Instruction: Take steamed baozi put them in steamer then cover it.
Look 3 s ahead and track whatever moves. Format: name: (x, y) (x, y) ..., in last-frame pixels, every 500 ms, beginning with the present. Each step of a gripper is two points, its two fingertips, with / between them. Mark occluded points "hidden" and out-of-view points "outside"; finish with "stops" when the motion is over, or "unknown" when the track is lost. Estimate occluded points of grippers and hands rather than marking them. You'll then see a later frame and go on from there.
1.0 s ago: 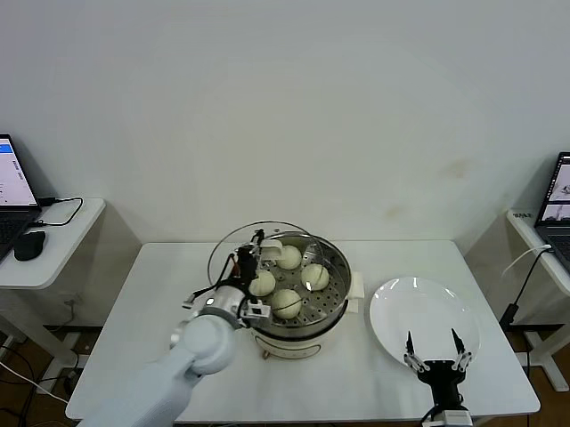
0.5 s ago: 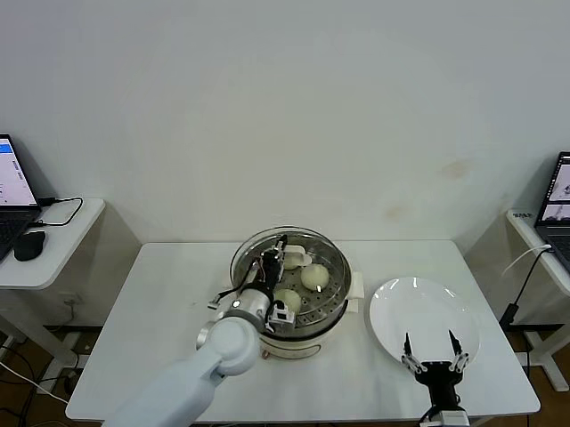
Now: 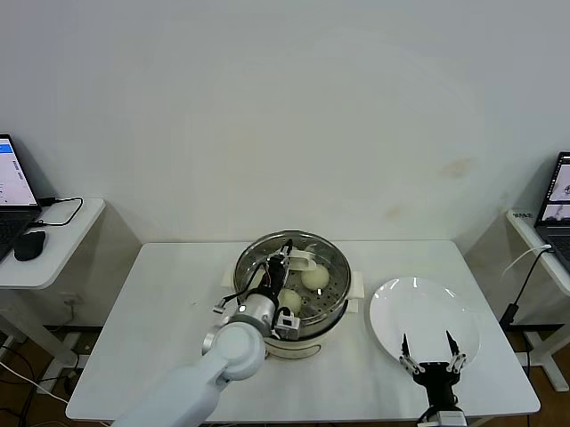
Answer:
robot's left gripper: (293, 238)/(293, 241) (296, 242)/(296, 245) (292, 236)/(293, 248) (271, 246)/(283, 274) (200, 279)/(242, 296) (156, 341)/(200, 344) (147, 360)/(190, 359)
robot's right gripper: (446, 331)/(406, 333) (445, 332)/(405, 334) (446, 332)/(406, 334) (453, 331)/(412, 333) (449, 331)/(407, 334) (437, 344)/(397, 349) (423, 351)/(384, 357)

